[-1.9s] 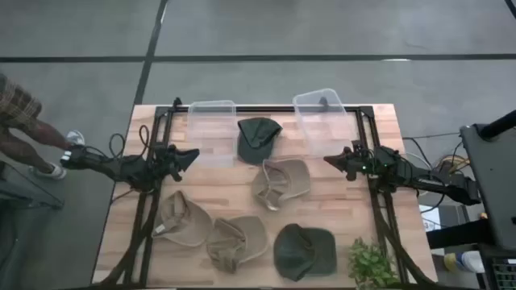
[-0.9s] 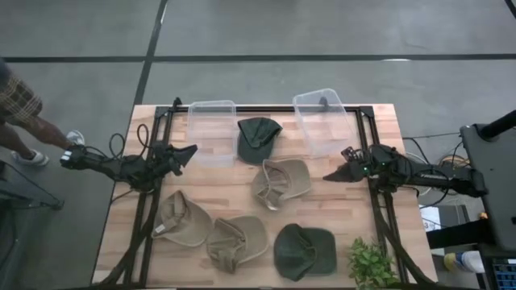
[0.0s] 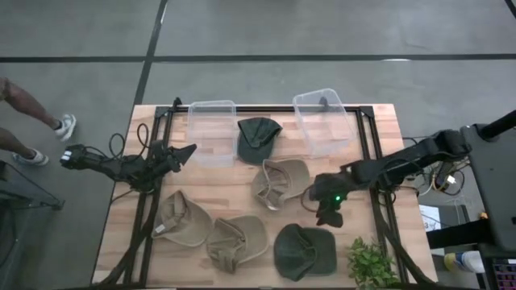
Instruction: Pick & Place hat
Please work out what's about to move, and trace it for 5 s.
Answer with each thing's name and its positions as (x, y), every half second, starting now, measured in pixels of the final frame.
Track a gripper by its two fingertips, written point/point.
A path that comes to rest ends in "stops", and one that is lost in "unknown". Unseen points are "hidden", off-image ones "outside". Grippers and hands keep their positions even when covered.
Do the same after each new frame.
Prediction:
dark green cap: (305, 252) (305, 252) (307, 240) (310, 228) (321, 140) (331, 104) (325, 106) (320, 114) (317, 121) stops
robot's right gripper: (317, 227)/(316, 220) (318, 236)/(317, 230) (323, 237)/(323, 236) (333, 218)/(333, 217) (345, 143)/(346, 143) (358, 117)/(358, 117) (344, 116)/(344, 115) (335, 121)/(335, 120) (331, 124)/(332, 123) (327, 125)/(336, 120) (310, 120)/(319, 114)

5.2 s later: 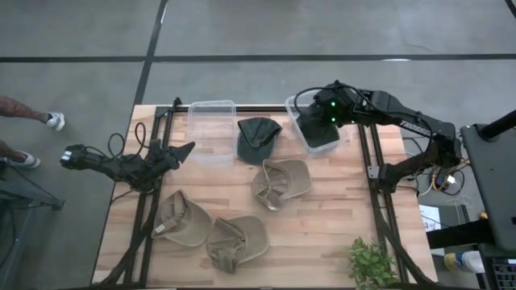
robot's right gripper: (301, 124)/(309, 118) (281, 139)/(288, 134) (269, 151)/(277, 146) (266, 155)/(275, 150) (262, 156)/(271, 152) (266, 153)/(275, 149) (268, 149)/(277, 146) (267, 150)/(276, 147) (264, 149)/(271, 146) (264, 146)/(265, 145) (270, 137)/(270, 137)

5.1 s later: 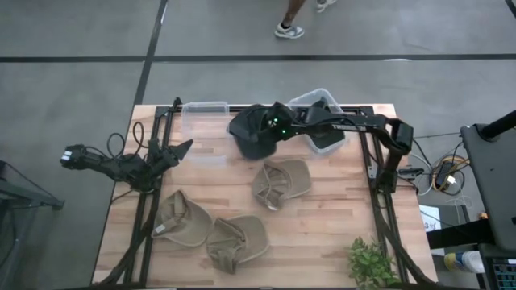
dark green cap: (254, 131) (258, 124) (289, 112) (314, 96) (318, 114) (318, 118) (318, 122) stops
robot's right gripper: (270, 135)/(270, 135) (279, 128)/(279, 128) (314, 118)/(314, 117) (338, 104)/(338, 104) (330, 116)/(331, 116) (327, 122)/(329, 120) (327, 120)/(337, 112) (309, 116)/(316, 109) (290, 148)/(293, 138) (279, 165)/(280, 155) (281, 167)/(281, 158)

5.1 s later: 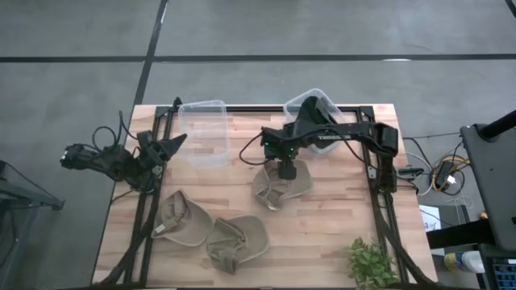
tan cap: (281, 183) (280, 183) (278, 179) (268, 165) (251, 141) (221, 98) (204, 100) (199, 116) (200, 123) (203, 132) (206, 138)
robot's left gripper: (186, 136)/(185, 137) (186, 136)/(185, 136) (185, 135)/(185, 136) (185, 135)/(184, 135) (183, 132)/(182, 133) (165, 119)/(163, 120) (150, 110)/(147, 111) stops
robot's right gripper: (281, 167)/(281, 158) (282, 167)/(282, 161) (282, 162)/(282, 162) (284, 155)/(284, 154) (272, 130)/(272, 130) (248, 87)/(248, 87) (223, 95)/(223, 95) (217, 120)/(217, 120) (220, 120)/(220, 120) (218, 121)/(221, 121) (211, 120)/(218, 117)

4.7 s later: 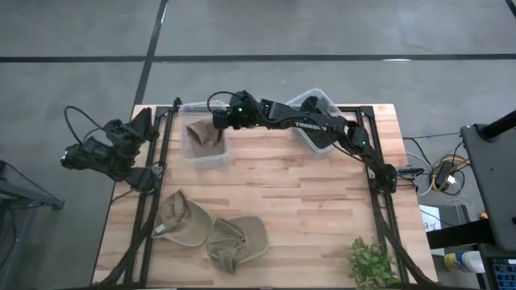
tan cap: (237, 242) (237, 242) (237, 242) (237, 242) (237, 242) (237, 242) (237, 242) (237, 242) (237, 244) (238, 240) (249, 219)
robot's right gripper: (216, 121)/(222, 121) (215, 134)/(220, 128) (231, 173)/(233, 166) (245, 197)/(246, 190) (247, 213)/(248, 207) (249, 217)/(250, 212) (249, 219)/(250, 213) (248, 219)/(249, 213) (250, 223)/(251, 219) (253, 223)/(253, 223) (269, 206)/(269, 206)

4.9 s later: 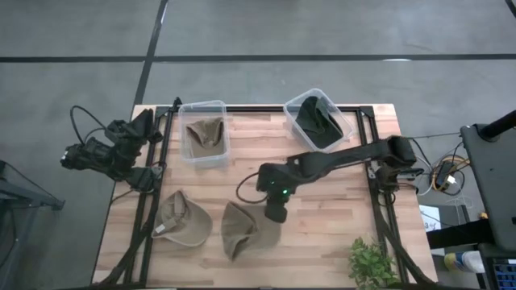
tan cap: (249, 230) (248, 178) (243, 131) (224, 112) (206, 111) (199, 109) (195, 109) (191, 111) (191, 121) (191, 130) (192, 126)
robot's left gripper: (152, 112)/(148, 111) (151, 114)/(147, 114) (176, 134)/(174, 135) (194, 146)/(191, 147) (198, 139)/(197, 141) (191, 132)/(192, 133) (190, 132)/(190, 132) (184, 132)/(184, 132) (170, 130)/(170, 130) (180, 144)/(180, 144) (180, 139)/(180, 139)
robot's right gripper: (266, 212)/(266, 212) (275, 173)/(275, 173) (272, 132)/(272, 132) (252, 122)/(252, 122) (236, 126)/(236, 125) (227, 122)/(227, 121) (225, 121)/(225, 121) (221, 127)/(224, 124) (231, 128)/(239, 119) stops

